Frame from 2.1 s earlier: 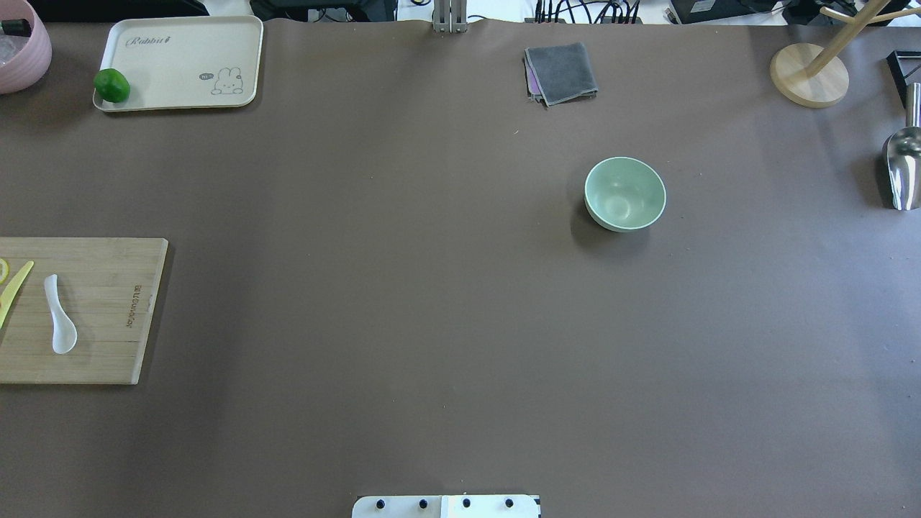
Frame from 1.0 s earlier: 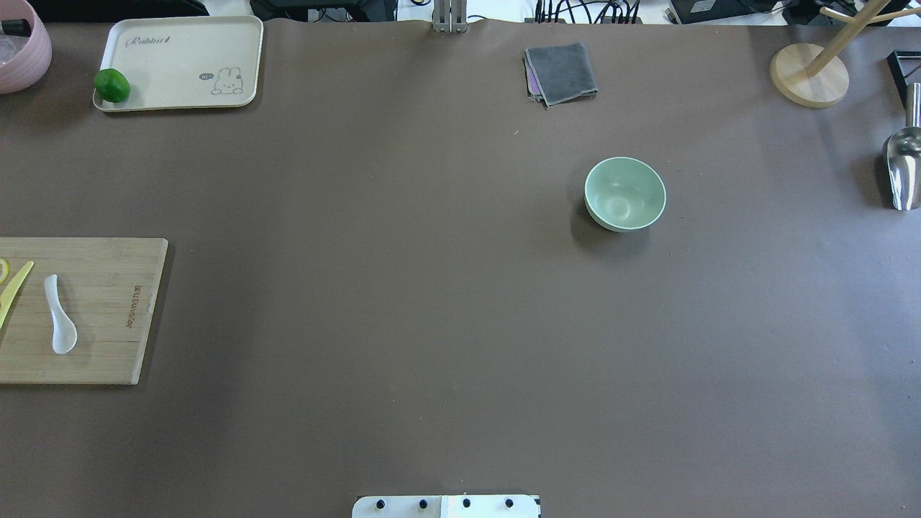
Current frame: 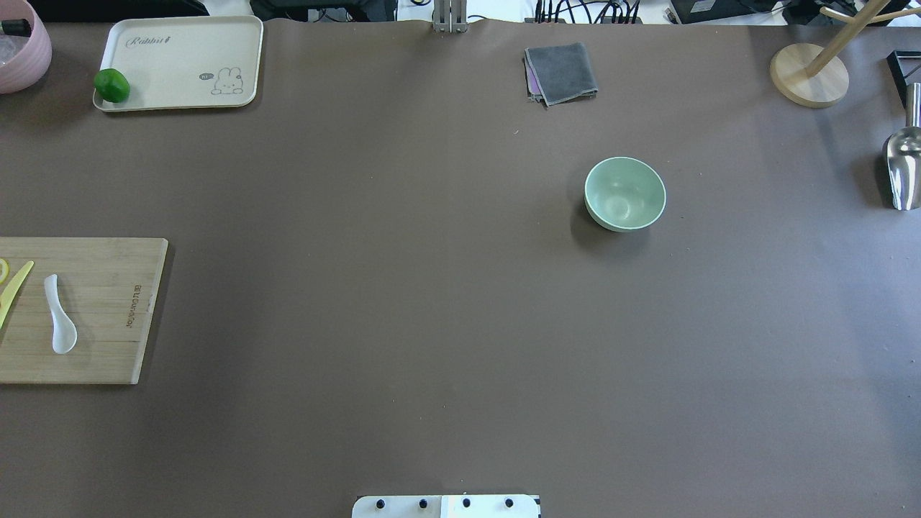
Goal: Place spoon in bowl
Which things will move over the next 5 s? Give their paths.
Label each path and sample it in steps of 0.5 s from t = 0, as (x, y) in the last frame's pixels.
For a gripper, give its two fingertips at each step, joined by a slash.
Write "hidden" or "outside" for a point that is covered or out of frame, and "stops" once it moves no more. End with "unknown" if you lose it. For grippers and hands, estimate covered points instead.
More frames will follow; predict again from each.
mint green bowl: (625, 194) (625, 194) (625, 194) (625, 194) (625, 193) (621, 191) (617, 191) (600, 195) (521, 227) (441, 260) (443, 259)
robot's left gripper: outside outside outside outside outside outside outside outside outside outside outside/(22, 206)
robot's right gripper: outside outside (731, 168)/(781, 176) (628, 181)/(672, 195) (625, 191)/(661, 205) (625, 186)/(661, 200) (632, 194)/(664, 205) (618, 196)/(620, 197) (524, 222)/(526, 223) (471, 262)/(479, 266) (487, 199)/(539, 219)

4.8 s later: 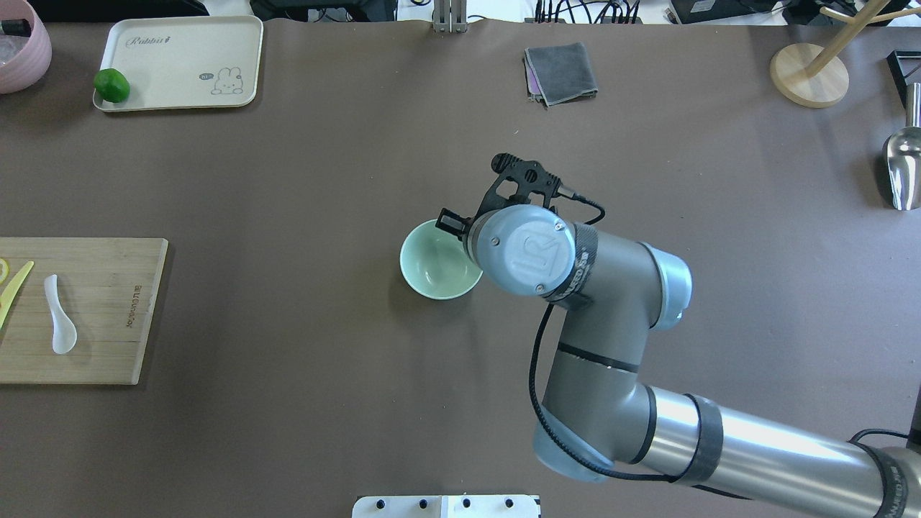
white soup spoon: (60, 317) (60, 317) (60, 317) (60, 317) (60, 317) (60, 317) (59, 317) (76, 305) (222, 253) (353, 241) (418, 248)
robot's left gripper: outside (8, 235)/(54, 229) outside/(41, 275) (10, 301)/(60, 286) (32, 301)/(77, 287) (41, 306)/(84, 293) (62, 301)/(74, 297) (99, 280)/(108, 277) (226, 234)/(233, 230) (376, 223)/(383, 218) (408, 224)/(425, 211)
robot's right gripper: (462, 231)/(497, 246) (570, 171)/(628, 185) (718, 144)/(780, 149) (821, 147)/(880, 143) (854, 151)/(913, 146) (856, 152)/(915, 147) (857, 152)/(917, 146) (858, 152)/(918, 147) (867, 159)/outside (896, 175)/outside (898, 175)/outside

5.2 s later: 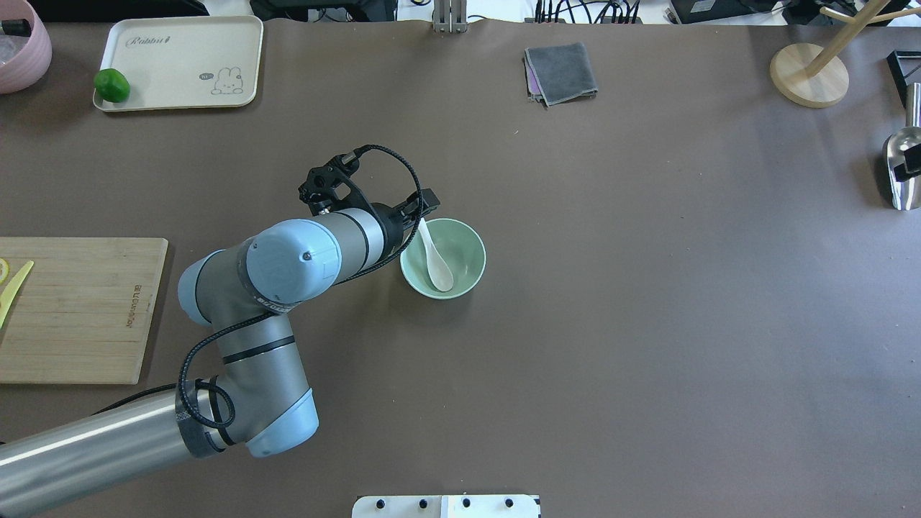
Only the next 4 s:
robot's left gripper: (400, 228)/(429, 207) (322, 232)/(370, 208) (95, 179)/(166, 176) outside outside outside outside outside outside
robot's right gripper: (898, 174)/outside (901, 175)/outside outside outside outside outside outside outside outside

